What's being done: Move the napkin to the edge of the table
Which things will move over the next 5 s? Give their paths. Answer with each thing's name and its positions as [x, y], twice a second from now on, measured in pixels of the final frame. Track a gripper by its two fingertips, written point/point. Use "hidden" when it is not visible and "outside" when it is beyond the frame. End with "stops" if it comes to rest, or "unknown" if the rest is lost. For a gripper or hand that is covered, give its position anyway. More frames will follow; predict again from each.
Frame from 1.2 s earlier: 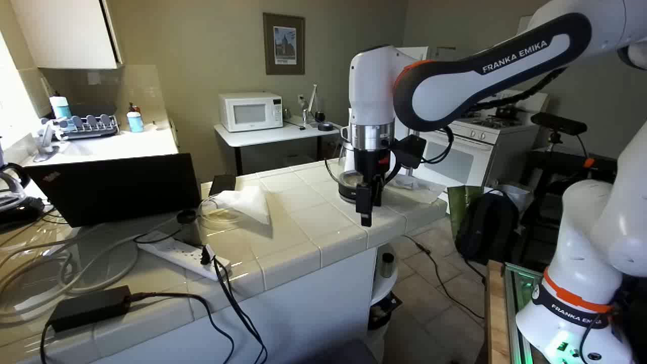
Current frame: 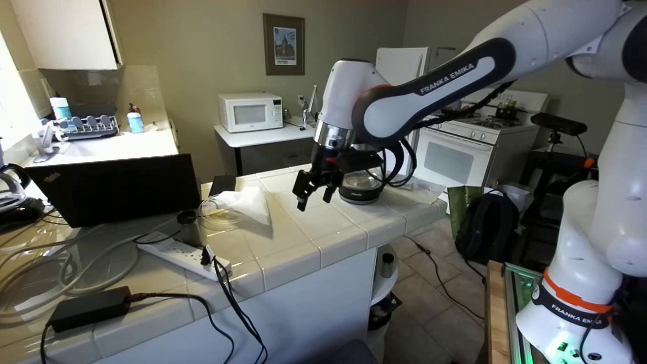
white napkin: [244, 203] [244, 203] [244, 203] [243, 204] [240, 204] [239, 198] [240, 192] [257, 182] [282, 172] [308, 175] [329, 172]
clear plastic lid: [223, 209] [223, 209] [223, 209] [223, 209] [222, 211] [226, 211] [231, 211] [249, 204] [272, 199] [290, 202] [309, 200]
gripper: [325, 201]/[302, 209] [290, 193]/[263, 190] [274, 200]/[249, 191] [264, 209]/[242, 201] [260, 211]/[252, 209] [249, 200]/[246, 200] [251, 179]/[248, 179] [264, 176]/[261, 176] [284, 168]/[282, 167] [306, 176]/[303, 175] [328, 174]/[326, 173]

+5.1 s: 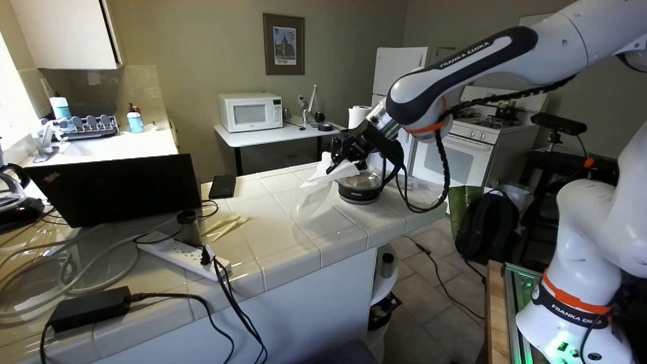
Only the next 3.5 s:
white napkin: [332, 172] [335, 186] [334, 203] [337, 213] stops
clear plastic lid: [311, 199] [314, 209] [313, 219] stops
gripper: [330, 175]/[328, 174] [337, 189]/[335, 188] [345, 210]/[333, 203] [352, 212]/[328, 205] [355, 195]/[330, 194] [357, 181]/[328, 190] [354, 172]/[325, 185] [354, 171]/[325, 184]

